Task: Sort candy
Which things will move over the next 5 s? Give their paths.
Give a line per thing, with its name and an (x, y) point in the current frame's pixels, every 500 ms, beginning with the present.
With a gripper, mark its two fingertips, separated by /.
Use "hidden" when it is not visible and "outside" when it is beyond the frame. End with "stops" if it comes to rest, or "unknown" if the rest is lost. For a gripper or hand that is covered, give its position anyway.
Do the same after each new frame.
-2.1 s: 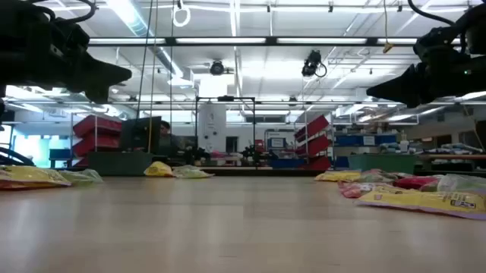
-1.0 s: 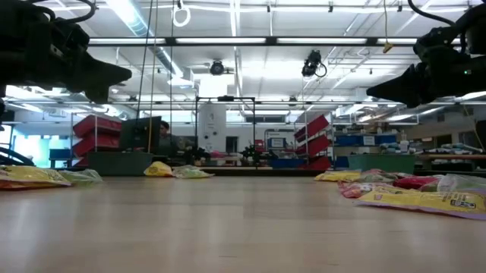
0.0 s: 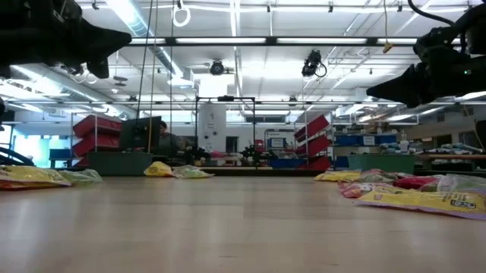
yellow candy packet: (159, 170) (159, 170) (159, 170) (159, 170) (159, 170) (159, 170) (156, 171) (158, 165) (151, 122) hidden hidden
robot's left gripper: (133, 41)/(132, 40) (152, 62)/(152, 61) (163, 91)/(163, 90) (156, 133)/(157, 133) (154, 151)/(157, 153) (160, 164)/(163, 167) (157, 171)/(159, 173) (160, 162)/(160, 162) (150, 118)/(150, 118) (130, 139)/(130, 139) (133, 155)/(133, 155)

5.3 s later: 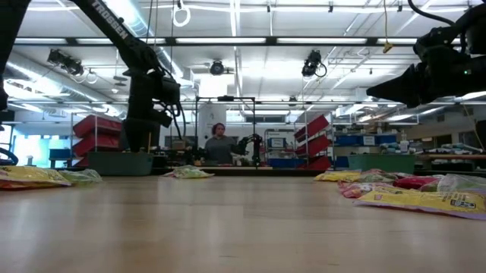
yellow candy packet: (194, 174) (194, 174) (194, 174) (194, 174) (194, 174) (193, 174) (192, 174) (191, 174) (194, 171) (202, 164) (210, 157)
pale green candy packet: (190, 172) (190, 172) (190, 172) (190, 172) (191, 172) (194, 173) (198, 174) (199, 174) (201, 174) (205, 174) (209, 174)
robot's left gripper: (134, 155)/(134, 155) (134, 155)/(133, 155) (144, 145)/(143, 147) (175, 136)/(176, 135) (185, 155)/(185, 155) (184, 174)/(184, 174) (190, 171)/(190, 172) (185, 172)/(187, 175) (185, 176)/(186, 177) (204, 156)/(204, 156) (225, 129)/(225, 129)

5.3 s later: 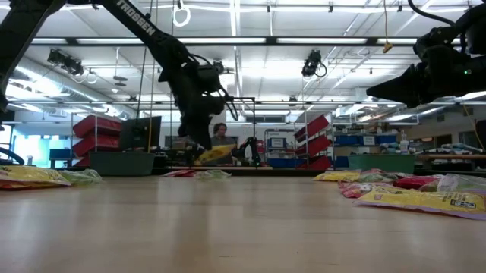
yellow candy packet: (215, 153) (179, 141) (143, 130) (142, 134) (139, 139) (135, 142) hidden hidden hidden hidden hidden
robot's left gripper: (208, 150)/(208, 150) (167, 130)/(167, 130) (139, 126)/(139, 126) (148, 131)/(148, 131) (123, 137)/(123, 137) (128, 137)/(128, 137) (134, 151)/(134, 151) (133, 153)/(135, 153) (137, 148)/(142, 149) (152, 126)/(152, 126) (143, 144)/(146, 145)

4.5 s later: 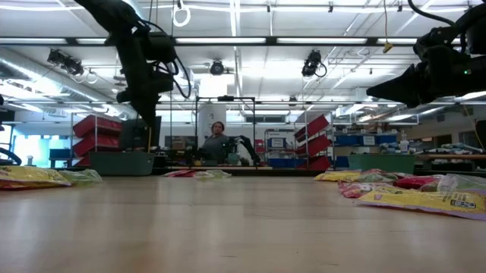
grey-green plastic bin: (121, 164) (121, 164) (121, 164) (124, 164) (132, 164) (140, 164) (145, 164) stops
robot's left gripper: (152, 126)/(152, 126) (143, 144)/(146, 145) (138, 145)/(143, 147) (139, 158)/(144, 159) (148, 159)/(149, 159) (164, 158)/(164, 158) (168, 157)/(171, 156) (192, 123)/(193, 123) (164, 105)/(164, 105) (72, 103)/(72, 103) (5, 124)/outside
robot's right gripper: (368, 94)/(368, 94) (367, 87)/(367, 87) (367, 87)/(367, 87) (367, 87)/(367, 87) (367, 87)/(367, 87) (367, 75)/(367, 75) (371, 51)/(371, 51) (361, 52)/(361, 52) (315, 53)/(315, 53) (280, 63)/(279, 65) (263, 63)/(262, 67)

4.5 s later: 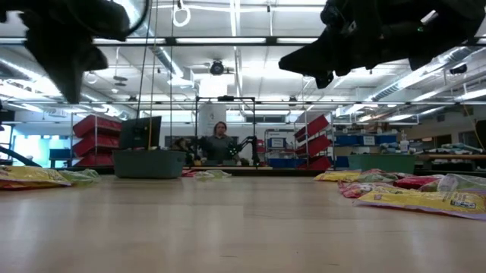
yellow candy packet: (29, 175) (30, 175) (31, 176) (34, 178) (37, 180) (39, 181) (39, 182) (60, 158) (95, 118) (127, 126) (137, 141)
robot's left gripper: (72, 103)/(72, 103) (5, 124)/outside outside outside (14, 146)/(13, 146) (50, 114)/(48, 113) (25, 165)/outside (1, 190)/outside (71, 122)/(71, 122) (124, 125)/(124, 125) (136, 138)/(136, 138)
robot's right gripper: (280, 63)/(279, 65) (263, 63)/(262, 67) (263, 64)/(262, 68) (264, 62)/(263, 67) (265, 61)/(263, 66) (265, 61)/(263, 66) (265, 61)/(263, 66) (265, 63)/(264, 68) (265, 64)/(264, 68) (266, 65)/(264, 70) (267, 67)/(265, 72)

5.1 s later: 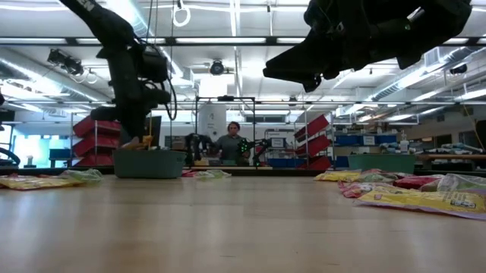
grey-green plastic bin: (149, 164) (147, 164) (144, 164) (143, 164) (142, 164) stops
robot's left gripper: (138, 142)/(138, 142) (138, 156)/(140, 156) (129, 155)/(140, 153) (131, 157)/(132, 157) (129, 162)/(129, 162) (119, 149)/(119, 149) (122, 158)/(122, 158) (133, 158)/(133, 158) (141, 115)/(141, 115) (98, 93)/(98, 93) (27, 139)/(16, 140)
robot's right gripper: (267, 67)/(265, 72) (267, 69)/(265, 74) (269, 73)/(267, 79) (269, 78)/(269, 81) (270, 79)/(269, 80) (270, 78)/(269, 80) (269, 79)/(269, 80) (270, 78)/(270, 79) stops

